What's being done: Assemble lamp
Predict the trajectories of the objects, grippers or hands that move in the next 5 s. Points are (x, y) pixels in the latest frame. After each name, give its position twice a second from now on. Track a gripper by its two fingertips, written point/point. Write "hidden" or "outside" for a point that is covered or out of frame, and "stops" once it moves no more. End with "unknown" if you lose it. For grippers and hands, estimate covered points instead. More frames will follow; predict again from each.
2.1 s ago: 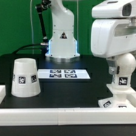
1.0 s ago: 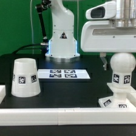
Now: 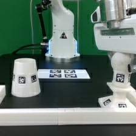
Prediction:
gripper: (117, 68)/(131, 71) (115, 68)/(135, 71) (111, 69)/outside (111, 70)/outside (111, 72)/(132, 67) (118, 73)/(130, 66) (119, 72)/(124, 65) (121, 73)/(122, 66) (117, 72)/(121, 67) (111, 72)/(128, 68) (109, 71)/(130, 68)

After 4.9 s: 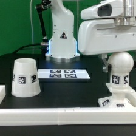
gripper: (110, 71)/(130, 68) (108, 70)/(132, 69) (111, 70)/(134, 71) (113, 69)/(130, 72) (112, 69)/(132, 72) (113, 63)/outside (113, 63)/outside (106, 63)/(132, 63) (69, 62)/(94, 62) (57, 62)/(82, 62) (35, 56)/(60, 57)

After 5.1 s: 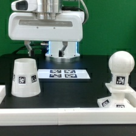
white lamp base: (118, 99) (118, 99) (118, 99) (118, 99) (118, 99) (118, 99) (118, 99) (118, 99) (118, 99) (118, 99) (114, 99)
white lamp shade: (26, 78) (26, 78) (26, 78) (27, 78) (26, 76) (43, 69) (60, 62) (80, 54) (103, 44) (125, 34) (119, 48)
gripper: (34, 56)/(58, 57) (26, 59)/(50, 60) (25, 68)/(49, 69) (33, 69)/(44, 69) (38, 69)/(39, 69) (53, 67)/(54, 67) (78, 47)/(80, 47) (79, 47)/(81, 47) (105, 19)/(107, 18) outside (134, 43)/outside

